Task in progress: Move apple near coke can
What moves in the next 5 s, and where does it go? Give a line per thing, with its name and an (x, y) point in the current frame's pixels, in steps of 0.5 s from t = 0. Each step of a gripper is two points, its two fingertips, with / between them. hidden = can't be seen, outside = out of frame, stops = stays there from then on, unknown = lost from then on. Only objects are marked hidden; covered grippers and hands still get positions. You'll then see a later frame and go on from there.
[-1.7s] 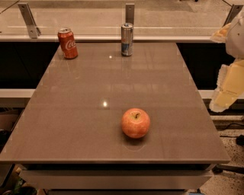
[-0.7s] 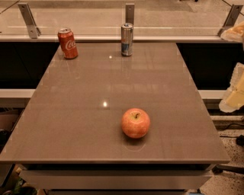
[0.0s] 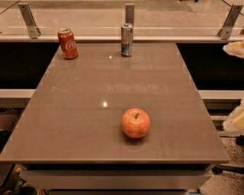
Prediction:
white gripper with yellow fingers: (226, 127)/(224, 48) (207, 139)/(210, 59) (184, 140)/(194, 67) (167, 136)/(182, 71) (166, 136)/(181, 71) (166, 140)/(180, 76) (163, 146)/(176, 82) (157, 149)/(171, 87) (152, 152)/(164, 93) (145, 156)/(155, 98) (135, 152)/(141, 104)

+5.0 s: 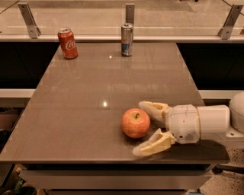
red apple: (136, 123) (135, 124) (134, 124) (133, 122) (130, 118) (120, 103) (109, 88) (98, 76) (88, 67) (85, 66) (82, 64)
white gripper with yellow fingers: (135, 152)/(141, 104) (131, 142)/(136, 109) (130, 139)/(134, 110) (128, 137)/(133, 109) (126, 134)/(130, 105) (115, 118)/(122, 91) (102, 101)/(111, 77) (91, 87)/(102, 66) (81, 78)/(93, 59) (78, 76)/(91, 58) (76, 73)/(88, 56)

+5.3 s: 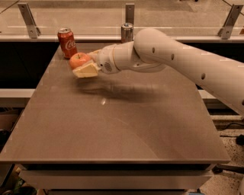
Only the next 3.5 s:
red apple: (80, 63) (81, 60) (81, 59) (82, 58) (82, 58) (80, 58) (79, 59) (81, 61)
white gripper with yellow fingers: (74, 72)/(86, 56) (74, 69)/(86, 53) (75, 68)/(86, 52) (75, 67)/(87, 51) (75, 66)/(87, 51) (74, 66)/(85, 51) (72, 67)/(84, 52) (68, 77)/(95, 45)

